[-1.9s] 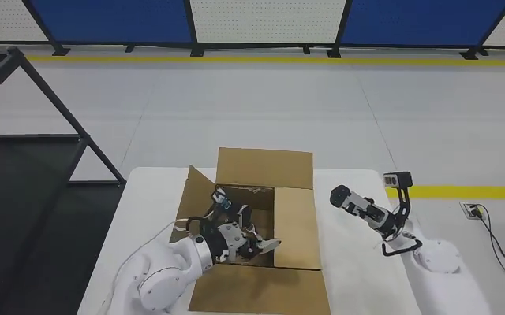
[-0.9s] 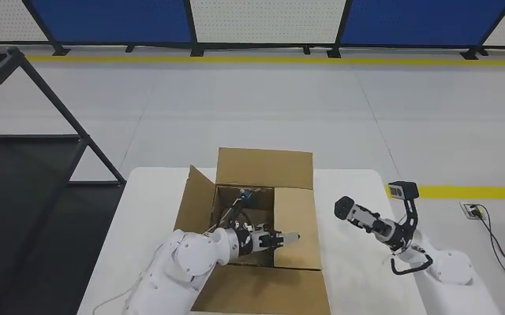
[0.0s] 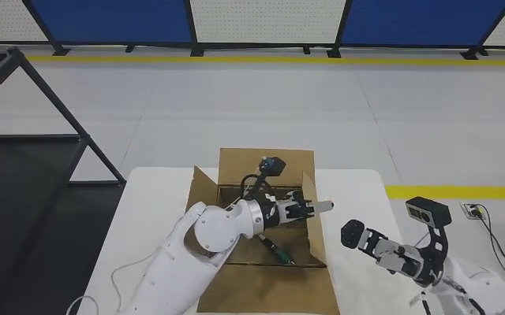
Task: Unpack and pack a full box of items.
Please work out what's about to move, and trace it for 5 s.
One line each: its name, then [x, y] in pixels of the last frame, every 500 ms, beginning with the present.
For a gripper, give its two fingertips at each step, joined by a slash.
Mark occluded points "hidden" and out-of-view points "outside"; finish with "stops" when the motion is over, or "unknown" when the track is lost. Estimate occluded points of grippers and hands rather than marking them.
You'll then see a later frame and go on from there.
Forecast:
cardboard box: [267, 228] [267, 228] [276, 222] stops
green-handled ratchet wrench: [270, 246] [270, 246] [276, 237] stops
left gripper: [333, 205]/[304, 198] [362, 200]/[331, 194] [376, 204]/[339, 192] [376, 207]/[338, 194] [369, 210]/[330, 194] [351, 211]/[312, 193] [306, 211]/[270, 191] [235, 229]/[210, 211] [184, 245]/[167, 228] [161, 253]/[150, 238] [168, 245]/[145, 235]
right gripper: [376, 262]/[346, 234] [365, 276]/[351, 246] [376, 284]/[357, 246] [358, 294]/[346, 251] [347, 292]/[344, 251] [346, 270]/[355, 242] [348, 248]/[363, 233] [344, 245]/[361, 236] [339, 241]/[357, 234] [304, 227]/[325, 217] [266, 198]/[292, 193]

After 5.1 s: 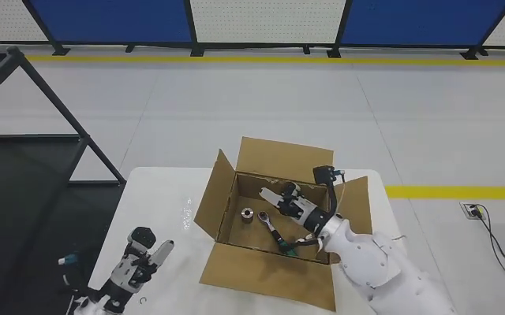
cardboard box: [275, 220] [275, 220] [269, 223] [266, 226] [268, 227] [264, 230] stops
green-handled ratchet wrench: [278, 235] [278, 235] [272, 238] [269, 242] [271, 243] [269, 245] [269, 245] [269, 245] [268, 245] [271, 244] [270, 241]
metal socket: [247, 215] [247, 215] [241, 218] [238, 223] [238, 227] [234, 229] stops
left gripper: [172, 242]/[146, 233] [200, 210]/[184, 206] [188, 212]/[178, 211] [180, 224]/[170, 224] [176, 233]/[167, 233] [172, 238]/[160, 238] [175, 242]/[156, 241] [168, 251]/[144, 246] stops
right gripper: [260, 191]/[287, 188] [287, 198]/[311, 195] [281, 198]/[305, 195] [263, 211]/[290, 203] [251, 223]/[279, 213] [244, 232]/[266, 228] [247, 245]/[266, 236] [252, 245]/[271, 237] [256, 248]/[273, 238] [259, 248]/[275, 238] [259, 243]/[274, 235]

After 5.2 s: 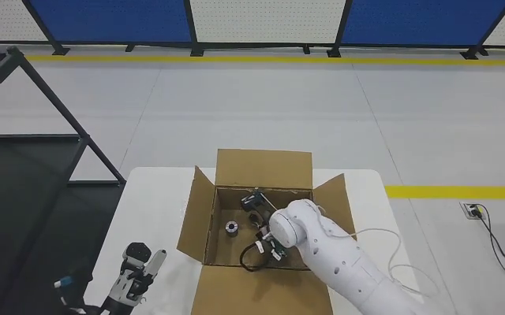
green-handled ratchet wrench: [269, 239] [274, 241] [276, 242] [276, 242] [277, 241] [278, 241] [274, 238] [270, 236] [266, 230] [265, 217] [290, 206]
left gripper: [164, 250]/[140, 247] [166, 251]/[141, 248] [168, 251]/[143, 247] [170, 247]/[146, 244] [170, 245]/[146, 243] [168, 245]/[144, 244] [167, 246]/[143, 244] [169, 245]/[145, 243] [174, 245]/[149, 241] [175, 245]/[150, 241] [181, 247]/[155, 242]
right gripper: [258, 240]/[273, 232] [263, 242]/[277, 234] [267, 243]/[280, 235] [267, 242]/[280, 234] [268, 241]/[281, 234] [269, 240]/[281, 234] [266, 237]/[276, 231] [262, 234]/[271, 228] [257, 228]/[266, 221] [258, 215]/[267, 207] [284, 203]/[294, 196]

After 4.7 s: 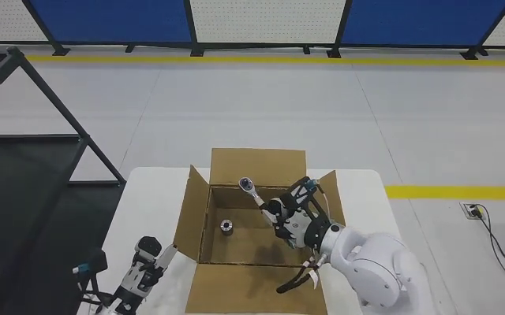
green-handled ratchet wrench: [269, 214] [304, 200] [354, 200] [393, 223] [387, 250] [382, 263] [380, 265] [379, 266] hidden hidden hidden
left gripper: [176, 245]/[151, 241] [184, 248]/[158, 242] [194, 249]/[167, 241] [203, 249]/[175, 238] [209, 251]/[179, 237] [208, 254]/[179, 239] [205, 259]/[177, 244] [177, 259]/[152, 247] [142, 262]/[123, 255] [132, 265]/[117, 259] [133, 265]/[118, 259]
right gripper: [262, 211]/[271, 203] [298, 198]/[309, 191] [348, 198]/[360, 193] [388, 220]/[400, 217] [381, 245]/[392, 243] [377, 258]/[387, 254] [370, 257]/[395, 257] [347, 244]/[385, 229] [283, 227]/[321, 202] [250, 222]/[285, 197] [244, 219]/[275, 201]

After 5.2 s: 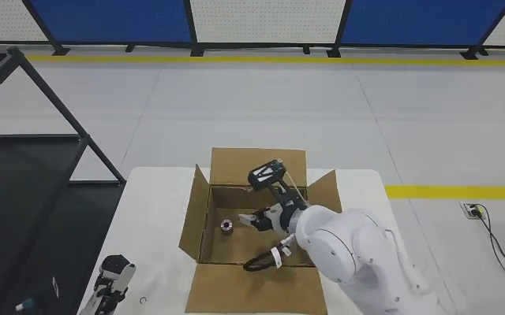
left gripper: [133, 265]/[118, 259] [160, 253]/[135, 249] [186, 241]/[152, 240] [164, 234]/[136, 243] [156, 241]/[132, 250] [178, 249]/[149, 252] [179, 242]/[149, 249] [167, 241]/[140, 252] [163, 243]/[136, 255] [162, 245]/[135, 257] [162, 248]/[135, 259]
right gripper: [239, 217]/[268, 204] [238, 215]/[264, 203] [236, 214]/[259, 201] [230, 218]/[249, 205] [224, 226]/[241, 211] [220, 232]/[237, 216] [219, 236]/[235, 219] [219, 239]/[233, 221] [217, 242]/[231, 222] stops

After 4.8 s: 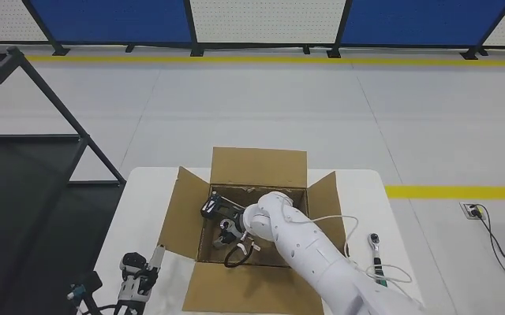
metal socket: [226, 226] [226, 226] [224, 227] [225, 227] hidden hidden hidden hidden [345, 245] [373, 257] [354, 256]
left gripper: [163, 246]/[136, 258] [162, 250]/[134, 262] [160, 254]/[132, 265] [165, 258]/[136, 268] [166, 269]/[137, 276] [165, 277]/[137, 282] [160, 287]/[132, 291] [158, 296]/[130, 297] [150, 304]/[124, 300] [138, 307]/[115, 299] [133, 308]/[112, 299]
right gripper: [215, 243]/[230, 222] [214, 243]/[229, 223] [218, 236]/[228, 223] [221, 232]/[229, 222] [227, 236]/[236, 225] [236, 237]/[245, 228] [249, 240]/[260, 232] [289, 243]/[302, 236] [341, 254]/[354, 248] [369, 265]/[381, 259] [350, 261]/[361, 254]

